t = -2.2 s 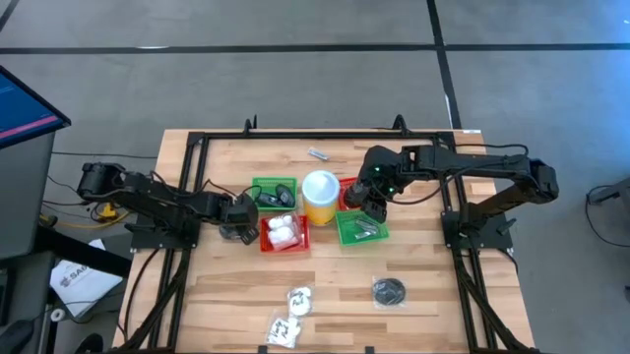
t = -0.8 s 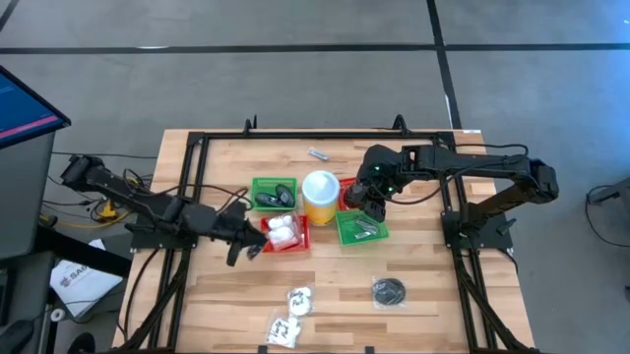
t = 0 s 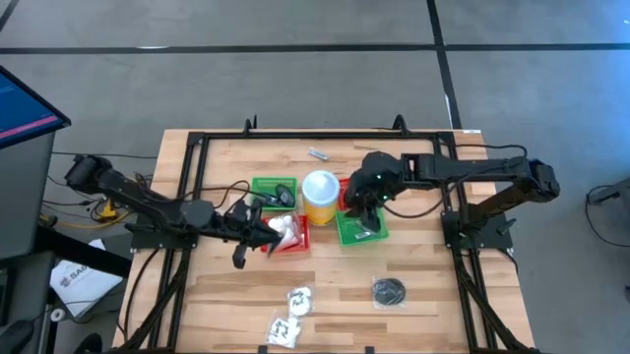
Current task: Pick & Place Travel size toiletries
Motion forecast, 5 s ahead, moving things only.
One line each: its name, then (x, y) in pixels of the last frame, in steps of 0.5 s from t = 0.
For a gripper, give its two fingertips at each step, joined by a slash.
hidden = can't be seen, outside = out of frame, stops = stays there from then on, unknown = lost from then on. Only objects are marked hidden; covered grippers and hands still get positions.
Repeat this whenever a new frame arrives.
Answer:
black round item in clear bag: (271, 248) (280, 249) (292, 254) (296, 258) (296, 259) (297, 258) (298, 255) (296, 254) (296, 251) (311, 245) (328, 234)
robot's left gripper: (283, 236)/(283, 236) (289, 240)/(289, 240) (298, 248)/(298, 248) (304, 252)/(304, 252) (304, 252)/(304, 252) (304, 251)/(304, 251) (305, 248)/(305, 248) (305, 245)/(305, 245) (306, 242)/(306, 242) (307, 231)/(306, 234) (308, 236)/(306, 242)
robot's right gripper: (344, 217)/(344, 209) (332, 229)/(330, 221) (322, 237)/(319, 229) (320, 249)/(316, 240) (312, 248)/(309, 239) (307, 250)/(303, 241) (306, 251)/(302, 242) (304, 249)/(303, 246) (305, 248)/(304, 247) (319, 244)/(319, 244) (335, 235)/(335, 235)

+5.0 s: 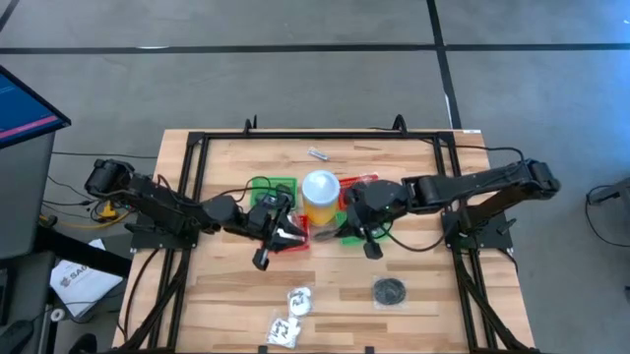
black round item in clear bag: (328, 234) (350, 205) (358, 189) (361, 181) (357, 184) (355, 186) stops
robot's left gripper: (308, 236)/(306, 242) (305, 248)/(303, 254) (304, 254)/(301, 260) stops
robot's right gripper: (335, 235)/(335, 235) (358, 210)/(358, 210) (367, 193)/(367, 193) (365, 186)/(365, 186) (359, 190)/(359, 190) (359, 191)/(359, 191) (357, 195)/(357, 195) (353, 195)/(357, 191) (355, 193)/(361, 187) (360, 186)/(366, 180) (373, 211)/(378, 204)

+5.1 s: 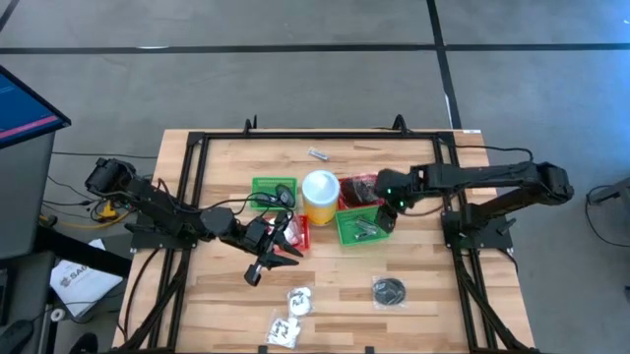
robot's right gripper: (376, 218)/(380, 210) (386, 252)/(388, 242) (398, 272)/(400, 263) (400, 279)/(403, 271) (400, 285)/(403, 276) (400, 285)/(403, 276) (399, 285)/(401, 279) (402, 284)/(402, 284) (404, 282)/(404, 282) (401, 275)/(401, 275) (403, 280)/(403, 279)

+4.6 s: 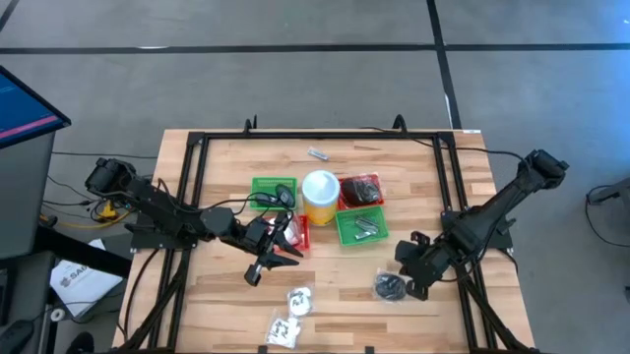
black round item in clear bag: (390, 286) (390, 286) (389, 286) (384, 286) (379, 285) (372, 282) (369, 278) (370, 276) (371, 265) (365, 232) (359, 200)
robot's right gripper: (400, 273)/(400, 273) (405, 284)/(406, 280) (410, 290)/(413, 276) (413, 288)/(416, 274) (399, 295)/(400, 284) (392, 293)/(393, 283) (389, 281)/(389, 280) (388, 277)/(388, 277) (387, 264)/(387, 264) (382, 234)/(382, 234) (377, 203)/(377, 203)

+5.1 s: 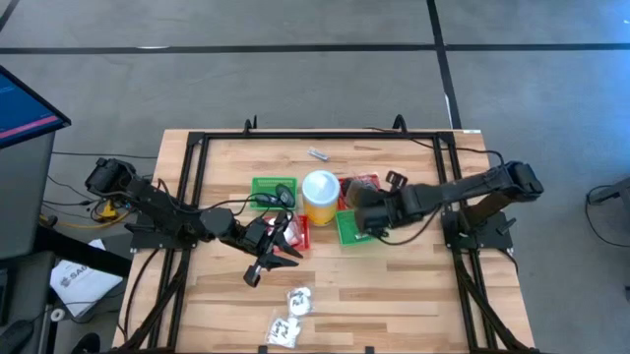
robot's left gripper: (303, 259)/(300, 265) (303, 259)/(300, 265) (303, 259)/(300, 265) (303, 259)/(300, 265) (302, 259)/(300, 265) (300, 268)/(297, 274) (302, 284)/(299, 289) (306, 291)/(305, 295) (309, 288)/(308, 295) (314, 281)/(312, 295) (316, 278)/(314, 292)
robot's right gripper: (374, 199)/(374, 199) (368, 188)/(368, 188) (367, 181)/(367, 181) (365, 186)/(365, 186) (364, 188)/(366, 183) (364, 191)/(372, 179) (362, 222)/(368, 208) (364, 243)/(368, 229) (365, 246)/(368, 235) stops

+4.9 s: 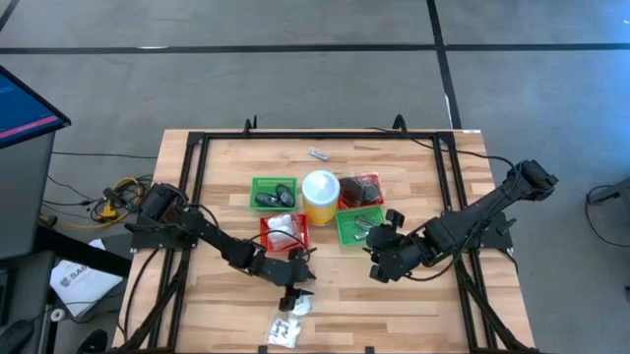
white round item in clear bag: (300, 301) (300, 302) (299, 302) (299, 295) (295, 273) (289, 250) (289, 232) stops
robot's left gripper: (316, 279)/(314, 293) (315, 279)/(313, 293) (312, 285)/(311, 293) (311, 291)/(311, 291) (304, 265)/(304, 265) (296, 238)/(296, 238) (295, 216)/(295, 216) (292, 214)/(292, 214) (289, 226)/(289, 226) (293, 231)/(293, 232) (296, 226)/(296, 228)

